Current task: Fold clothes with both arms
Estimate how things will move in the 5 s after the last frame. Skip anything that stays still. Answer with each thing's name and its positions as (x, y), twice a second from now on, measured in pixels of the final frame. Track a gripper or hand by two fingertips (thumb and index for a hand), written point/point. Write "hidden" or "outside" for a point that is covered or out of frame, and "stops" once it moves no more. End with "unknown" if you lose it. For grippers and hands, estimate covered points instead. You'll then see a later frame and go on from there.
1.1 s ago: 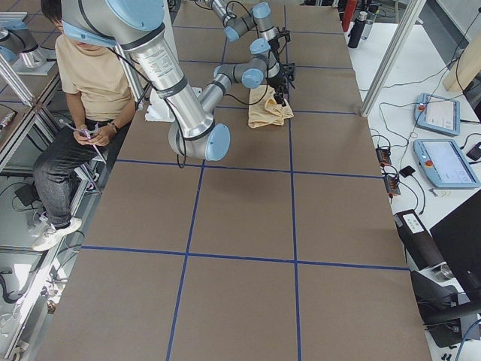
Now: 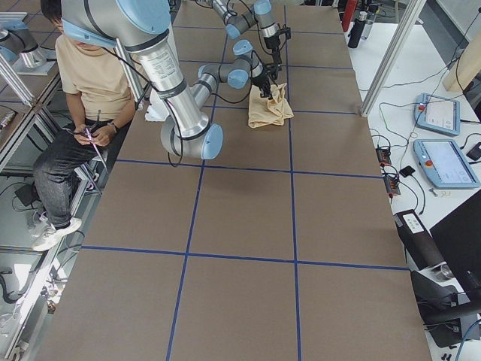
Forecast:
robot's left gripper: (280, 65)/(280, 72) (280, 65)/(280, 72) (280, 65)/(280, 72) (281, 63)/(280, 70) (280, 35)/(276, 42) outside/(276, 6) outside outside outside outside outside
robot's right gripper: (271, 99)/(271, 100) (287, 105)/(287, 105) (299, 101)/(299, 105) (301, 92)/(301, 105) (294, 102)/(296, 115) (290, 144)/(296, 160) (260, 207)/(266, 232) (224, 243)/(224, 271) (236, 237)/(234, 264) stops

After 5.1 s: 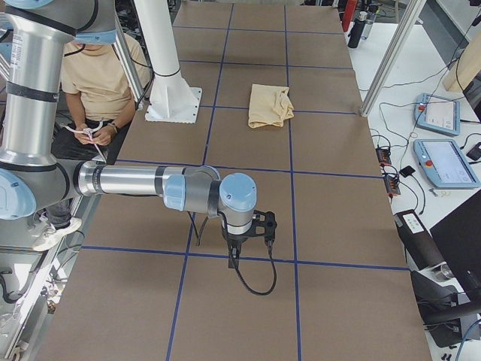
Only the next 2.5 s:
hand on the left: (86, 132)/(91, 139) (86, 133)/(91, 140) (81, 111)/(81, 114) (75, 85)/(70, 84) (75, 75)/(68, 73) (80, 75)/(73, 75)

